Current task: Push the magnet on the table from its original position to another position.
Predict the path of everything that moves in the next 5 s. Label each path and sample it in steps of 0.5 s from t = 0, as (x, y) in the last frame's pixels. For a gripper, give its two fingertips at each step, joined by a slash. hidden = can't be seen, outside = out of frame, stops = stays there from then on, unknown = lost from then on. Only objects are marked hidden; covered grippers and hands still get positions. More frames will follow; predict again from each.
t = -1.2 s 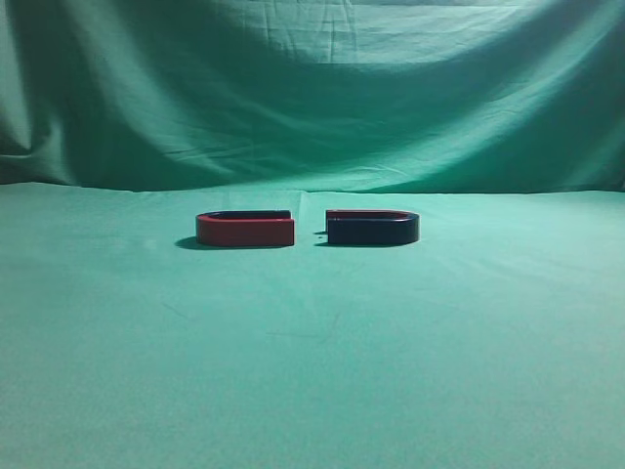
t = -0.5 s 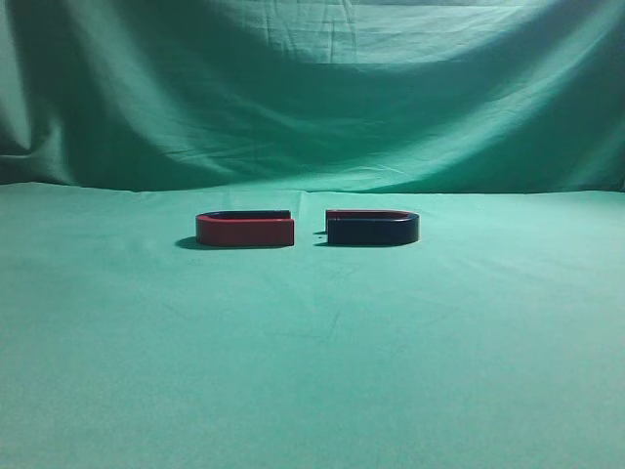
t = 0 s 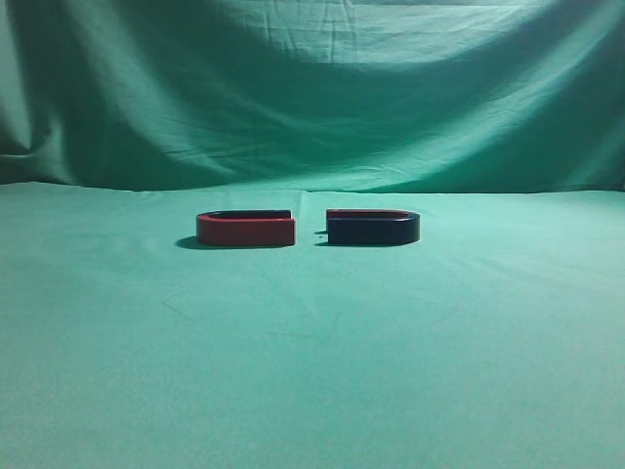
horseshoe magnet with dark blue front: (373, 227) (373, 227) (373, 227) (373, 227) (373, 227) (373, 227) (359, 227) (346, 227) stops
robot's right gripper: outside outside outside outside (466, 160)/(466, 160) (440, 227)/(440, 227) (415, 221)/(415, 221) (397, 217)/(397, 217) (401, 90)/(401, 90) outside outside

